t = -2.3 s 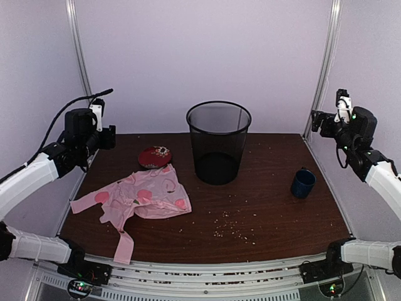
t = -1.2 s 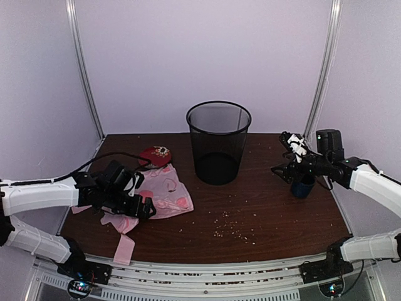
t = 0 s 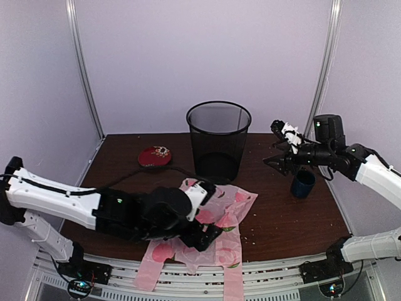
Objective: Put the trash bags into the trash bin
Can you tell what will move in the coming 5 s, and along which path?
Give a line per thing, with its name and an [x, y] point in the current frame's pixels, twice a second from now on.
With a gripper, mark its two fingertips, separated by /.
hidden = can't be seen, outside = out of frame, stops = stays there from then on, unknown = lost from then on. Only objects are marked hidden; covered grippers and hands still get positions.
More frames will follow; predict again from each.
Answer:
pink plastic bag: [202, 229] [199, 231] [197, 232] [197, 233] [196, 232] [210, 207] [232, 199] [238, 196] [240, 197] [240, 199] [238, 202]
robot's left gripper: [198, 212]/[221, 231] [143, 223]/[163, 226] [136, 224]/[154, 223] [136, 224]/[155, 223] [138, 222]/[158, 222] [151, 156]/[160, 161] [191, 210]/[197, 223] [209, 211]/[219, 214] [222, 196]/[223, 196] [221, 189]/[221, 189] [220, 191]/[220, 191]
robot's right gripper: [264, 161]/[272, 146] [218, 219]/[218, 204] [202, 236]/[201, 221] [199, 239]/[199, 221] [197, 242]/[198, 233] [206, 191]/[206, 191] [235, 189]/[235, 189] [240, 188]/[240, 188] [243, 190]/[243, 190] [242, 193]/[243, 192] [241, 179]/[244, 167]

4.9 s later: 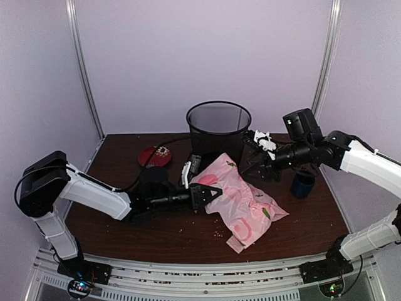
pink plastic bag: [239, 201] [235, 207] [231, 209] [232, 217] [234, 224] [232, 224] [231, 220] [227, 213] [222, 205] [223, 208] [228, 210]
robot's left gripper: [221, 192]/[221, 192] [222, 192]/[222, 192] [222, 195]/[223, 195] [206, 201]/[207, 204] [208, 199]/[212, 211] [213, 200]/[218, 214] [225, 194]/[228, 202] [210, 185]/[210, 185] [214, 185]/[214, 185] [213, 186]/[213, 186] [200, 179]/[207, 183]
robot's right gripper: [243, 175]/[245, 164] [232, 195]/[235, 180] [228, 190]/[228, 190] [237, 190]/[237, 190] [234, 193]/[234, 193] [230, 199]/[230, 199] [226, 201]/[226, 201] [237, 192]/[237, 192] [226, 202]/[224, 187] [212, 186]/[214, 178] [220, 176]/[220, 176]

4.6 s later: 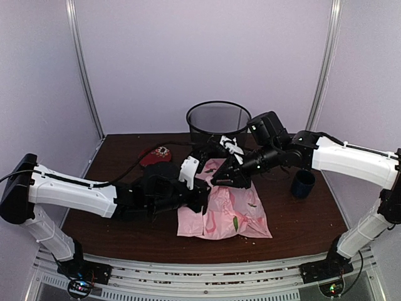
pink plastic bag: [224, 208] [229, 210] [238, 216] [235, 216] [241, 214] [249, 213] [257, 211] [259, 211] [259, 211] [254, 209] [243, 206]
robot's left gripper: [213, 186]/[213, 186] [193, 176]/[203, 181] [192, 200]/[192, 200] [216, 198]/[222, 208] [223, 187]/[228, 197] [224, 199]/[228, 206] [225, 203]/[229, 209] [224, 203]/[228, 207] [224, 205]/[226, 207] [215, 208]/[219, 213] [226, 208]/[227, 209]
robot's right gripper: [212, 182]/[213, 178] [221, 179]/[221, 179] [222, 186]/[222, 186] [221, 184]/[221, 184] [218, 183]/[218, 183] [244, 184]/[244, 176] [244, 199]/[243, 187] [238, 209]/[235, 196] [231, 210]/[228, 201] [229, 202]/[229, 201] [229, 189]/[229, 189]

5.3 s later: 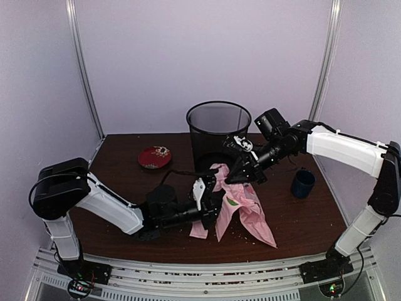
pink plastic bag: [237, 204] [238, 206] [239, 207] [240, 206] [239, 206] [239, 211] [242, 212] [245, 209] [245, 204] [244, 201] [242, 204]
robot's left gripper: [232, 200]/[233, 201] [228, 189]/[233, 196] [227, 192]/[227, 192] [219, 195]/[219, 195] [233, 192]/[233, 192] [222, 192]/[222, 193] [217, 198]/[220, 201] [221, 203]/[225, 211] [235, 192]/[240, 201] [240, 187]/[241, 188] [233, 190]/[233, 190]
robot's right gripper: [226, 182]/[226, 182] [228, 187]/[228, 186] [229, 186]/[229, 186] [232, 182]/[232, 182] [227, 188]/[227, 188] [230, 194]/[230, 194] [231, 190]/[231, 190] [233, 187]/[233, 187] [233, 186]/[233, 186] [234, 186]/[234, 186] [237, 172]/[237, 172]

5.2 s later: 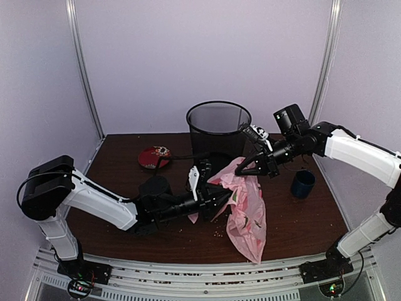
pink plastic bag: [241, 206] [244, 212] [245, 215] [240, 214] [236, 212] [237, 207] [240, 209] [234, 214] [232, 213] stops
robot's left gripper: [233, 190]/[233, 190] [233, 195]/[233, 195] [236, 199]/[236, 199] [226, 200]/[226, 200] [228, 198]/[228, 198] [232, 195]/[232, 195] [234, 196]/[234, 196] [226, 201]/[226, 201] [224, 199]/[224, 199] [226, 196]/[226, 196] [224, 195]/[224, 195]
robot's right gripper: [236, 172]/[236, 172] [238, 191]/[236, 185] [233, 193]/[233, 193] [244, 180]/[244, 180] [238, 191]/[236, 183] [236, 195]/[233, 188] [235, 192]/[234, 192] [243, 177]/[243, 177] [239, 197]/[236, 189] [232, 197]/[230, 189] [236, 187]/[236, 187]

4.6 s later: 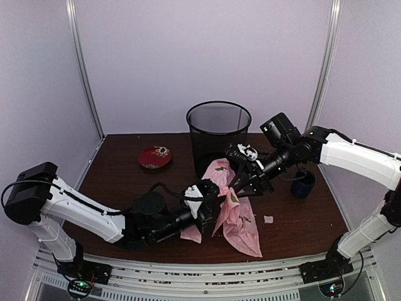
pink plastic bag: [232, 211] [230, 212] [227, 212] [233, 202] [233, 210] [238, 208] [240, 195] [238, 211] [236, 217] [237, 216] [241, 213]
robot's left gripper: [226, 196]/[226, 196] [222, 193]/[222, 194] [222, 194]/[222, 194] [219, 193]/[223, 199] [226, 195]/[229, 199] [230, 196]/[230, 196] [213, 203]/[213, 203] [233, 185]/[239, 196] [231, 198]/[236, 211] [235, 197]/[239, 212] [243, 191]/[245, 194]
robot's right gripper: [232, 196]/[230, 189] [239, 185]/[239, 185] [232, 199]/[229, 190] [233, 187]/[233, 187] [235, 189]/[235, 189] [234, 194]/[234, 194] [249, 175]/[249, 175] [244, 201]/[244, 201] [242, 198]/[242, 198] [239, 195]/[239, 195] [236, 194]/[236, 194]

